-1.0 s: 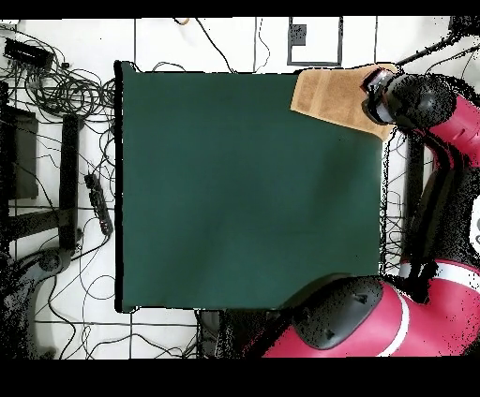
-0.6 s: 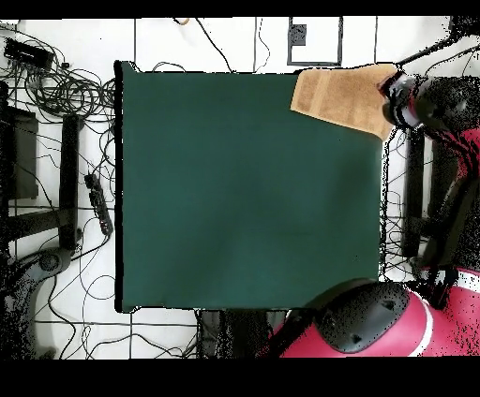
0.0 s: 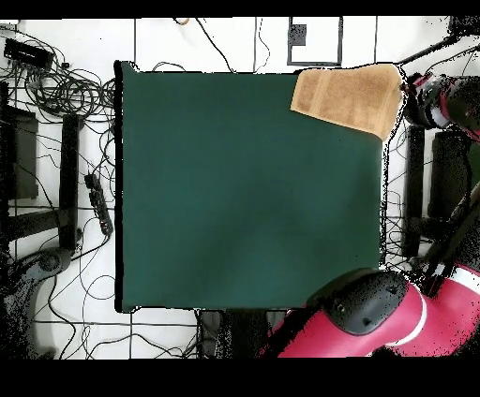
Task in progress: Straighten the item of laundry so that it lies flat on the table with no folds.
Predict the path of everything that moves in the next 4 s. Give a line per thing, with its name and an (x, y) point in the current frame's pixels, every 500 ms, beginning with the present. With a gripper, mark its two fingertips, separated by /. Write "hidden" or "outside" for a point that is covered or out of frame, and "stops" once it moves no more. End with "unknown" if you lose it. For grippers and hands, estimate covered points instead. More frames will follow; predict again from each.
tan towel: (348, 94) (348, 94) (348, 94) (347, 92) (350, 85) (349, 80) hidden (312, 84) (312, 84)
gripper: (410, 88)/(418, 101) (395, 96)/(403, 108) (365, 104)/(374, 114) (363, 99)/(370, 110) (355, 86)/(361, 98) (350, 68)/(356, 81) (328, 67)/(335, 79) (324, 67)/(332, 81) (371, 69)/(378, 84)

